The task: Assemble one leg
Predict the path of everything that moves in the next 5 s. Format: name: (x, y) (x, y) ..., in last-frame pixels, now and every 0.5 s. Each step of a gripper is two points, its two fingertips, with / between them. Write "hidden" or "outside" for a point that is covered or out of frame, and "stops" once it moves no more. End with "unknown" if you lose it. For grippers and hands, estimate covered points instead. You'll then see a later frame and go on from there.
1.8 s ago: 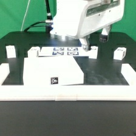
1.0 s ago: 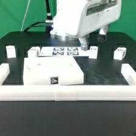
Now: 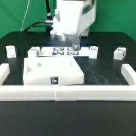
white square tabletop: (52, 70) (52, 70) (52, 70) (52, 70) (52, 70) (52, 70) (53, 71) (55, 71) (55, 72) (64, 72) (75, 74)
gripper: (76, 51)/(80, 44) (70, 54)/(70, 46) (68, 54)/(66, 47) (58, 54)/(54, 47) (57, 55)/(52, 48) (55, 62)/(51, 54) (51, 65)/(48, 58) (49, 62)/(49, 61) (49, 62)/(49, 61) (65, 62)/(65, 61) (80, 64)/(80, 63)

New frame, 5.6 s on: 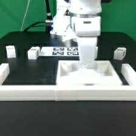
white square tabletop: (88, 75) (92, 75) (97, 76) (100, 76) stops
gripper: (84, 65)/(83, 64) (94, 65)/(93, 64) (95, 65)/(95, 64) (96, 69)/(93, 60) (96, 68)/(94, 59) (98, 49)/(98, 42) (96, 49)/(101, 43) (94, 48)/(110, 45) (99, 47)/(117, 45) (111, 45)/(129, 46) (110, 45)/(128, 46)

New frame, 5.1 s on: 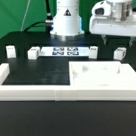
white table leg: (120, 53) (120, 53) (120, 53) (120, 53) (118, 53) (117, 53) (114, 42) (115, 39) (116, 36) (118, 32) (119, 31)
gripper: (109, 45)/(127, 46) (110, 43)/(128, 45) (110, 47)/(127, 48) (109, 50)/(127, 52) (113, 50)/(123, 52) (114, 50)/(121, 51) (111, 39)/(119, 39) (113, 34)/(121, 35) (110, 32)/(119, 32) (113, 29)/(122, 28) (114, 29)/(124, 28)

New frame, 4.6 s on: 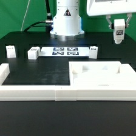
white table leg: (119, 31) (119, 31) (121, 36) (122, 40) (125, 45) (129, 50) (129, 60) (129, 66) (128, 67) (126, 67) (126, 67)
gripper: (115, 29)/(124, 28) (113, 29)/(122, 28) (112, 29)/(121, 28) (116, 38)/(125, 38) (118, 41)/(128, 40) (122, 47)/(132, 47) (122, 58)/(132, 57) (121, 62)/(131, 61) (119, 64)/(130, 63) (116, 64)/(131, 63) (111, 64)/(135, 63)

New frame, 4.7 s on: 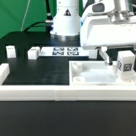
gripper: (112, 64)/(134, 63) (112, 60)/(135, 58) (113, 49)/outside (109, 53)/(133, 51) (113, 57)/outside (118, 59)/(134, 57) (121, 59)/(132, 58) (121, 57)/(133, 59) (123, 57)/(132, 60) (120, 58)/(134, 62) (117, 60)/outside

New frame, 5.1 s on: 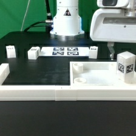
white table leg: (126, 68) (127, 68) (130, 68) (129, 68) (127, 68) (125, 68) stops
gripper: (117, 60)/outside (118, 61)/outside (123, 61)/(135, 60) (122, 61)/(133, 60) (122, 62)/(134, 62) (123, 62)/(134, 63) (123, 62)/outside (115, 63)/outside (113, 64)/outside (117, 64)/outside (121, 63)/(132, 62)

